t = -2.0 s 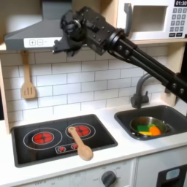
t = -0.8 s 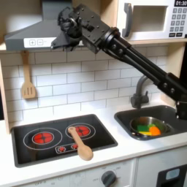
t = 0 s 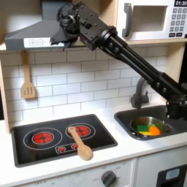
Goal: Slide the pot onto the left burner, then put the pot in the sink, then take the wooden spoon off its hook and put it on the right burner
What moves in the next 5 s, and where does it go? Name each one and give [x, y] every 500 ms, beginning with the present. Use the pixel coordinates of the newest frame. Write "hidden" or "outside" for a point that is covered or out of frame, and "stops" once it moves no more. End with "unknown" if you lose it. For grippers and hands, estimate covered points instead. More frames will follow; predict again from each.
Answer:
gripper: [68, 40] [67, 39] [65, 38] [65, 37] [66, 41] [66, 48] [73, 58] [79, 79] [81, 99] [76, 115] [73, 129]

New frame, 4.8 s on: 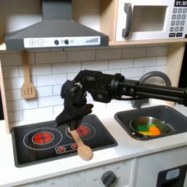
gripper: [73, 123] [74, 137] [74, 144] [72, 147] [74, 148] [74, 146] [73, 145] [73, 146] [71, 147] [70, 147] [73, 146]

